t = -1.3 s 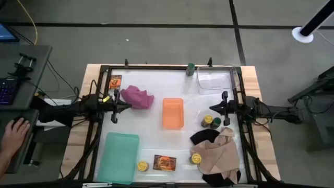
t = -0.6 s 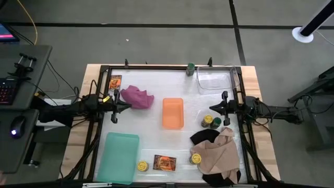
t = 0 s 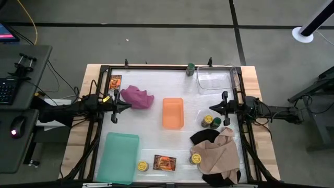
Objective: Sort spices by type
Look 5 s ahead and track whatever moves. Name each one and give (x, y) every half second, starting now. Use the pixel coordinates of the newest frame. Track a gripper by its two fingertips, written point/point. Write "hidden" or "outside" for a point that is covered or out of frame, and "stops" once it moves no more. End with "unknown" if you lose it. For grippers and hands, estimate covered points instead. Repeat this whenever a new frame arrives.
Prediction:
robot's left gripper: (132, 106)/(132, 106) (132, 106)/(132, 106) (132, 106)/(132, 106) (132, 106)/(132, 106) (132, 106)/(132, 106) (132, 105)/(132, 105) (122, 83)/(122, 83) (123, 72)/(123, 72) (116, 78)/(119, 78) (115, 81)/(121, 82) (112, 85)/(118, 87)

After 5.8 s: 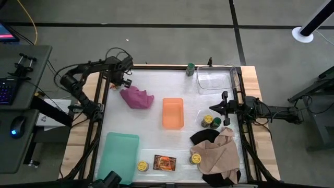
orange and brown seasoning packet: (114, 82) (131, 79) (160, 89) (170, 105) (171, 112) (172, 116) stops
orange and brown seasoning packet: (165, 163) (165, 163) (165, 163) (165, 163) (165, 163) (165, 163) (165, 163) (165, 163) (165, 163) (165, 163) (168, 155)
robot's left gripper: (116, 84)/(116, 84) (130, 79)/(130, 79) (160, 95)/(160, 95) (170, 111)/(170, 111) (170, 110)/(172, 111) (177, 110)/(180, 111) (160, 128)/(159, 134) (165, 146)/(160, 155) (168, 153)/(165, 164) (170, 152)/(167, 163) (168, 154)/(168, 155)

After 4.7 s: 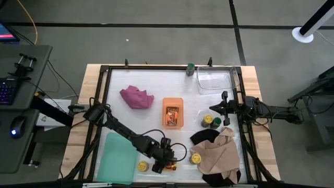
orange and brown seasoning packet: (165, 163) (169, 151) (174, 122) (176, 106) (173, 110) stops
robot's left gripper: (170, 152)/(167, 162) (170, 149)/(170, 149) (172, 96)/(172, 96) (172, 104)/(172, 104) (171, 109)/(173, 109) (171, 107)/(175, 108) (165, 132)/(166, 139) (147, 139)/(147, 145) (157, 117)/(157, 123) (157, 90)/(158, 93) (159, 86)/(160, 91)

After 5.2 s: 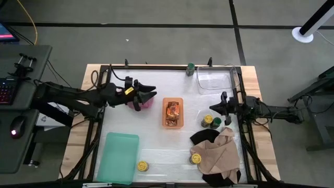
yellow-lidded spice jar: (207, 121) (207, 121) (207, 121) (207, 121) (207, 121) (207, 121) (207, 121) (207, 121) hidden (229, 82) (228, 84)
robot's left gripper: (156, 88)/(156, 92) (144, 85)/(145, 89) (149, 93)/(150, 98) stops
robot's right gripper: (210, 107)/(210, 107) (227, 84)/(227, 84) (216, 76)/(216, 76) (207, 109)/(209, 102) (208, 120)/(211, 108) (206, 125)/(209, 112) (205, 126)/(208, 114) (207, 122)/(208, 115) (214, 82)/(219, 75) (228, 82)/(234, 78) (226, 88)/(232, 84)

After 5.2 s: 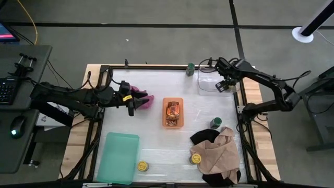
robot's right gripper: (226, 86)/(232, 82) (223, 81)/(229, 79) (221, 82)/(228, 82) (219, 84)/(231, 82) (216, 68)/(229, 67) (199, 95)/(203, 87) (202, 144)/(204, 130) (198, 160)/(197, 144) (199, 166)/(193, 150) (197, 165)/(193, 151) (195, 159)/(193, 150)

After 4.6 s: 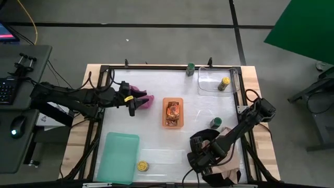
yellow-lidded spice jar: hidden hidden (186, 119) (187, 113) hidden hidden (217, 68) (218, 79) (214, 83) stops
robot's left gripper: (147, 94)/(149, 99) (146, 105)/(148, 109) (161, 94)/(162, 99) (155, 78)/(157, 82) (155, 102)/(156, 105) (156, 90)/(157, 93) (148, 93)/(150, 95) (144, 89)/(147, 90) (142, 90)/(145, 91) (140, 88)/(144, 88) (131, 77)/(135, 78)
robot's right gripper: (196, 164)/(193, 152) (194, 157)/(192, 148) (188, 122)/(189, 113) (190, 106)/(194, 99) (209, 76)/(216, 71) (212, 69)/(219, 66) (216, 66)/(223, 64) (214, 77)/(220, 74) (211, 82)/(216, 78) (211, 85)/(217, 81) (207, 74)/(214, 70)

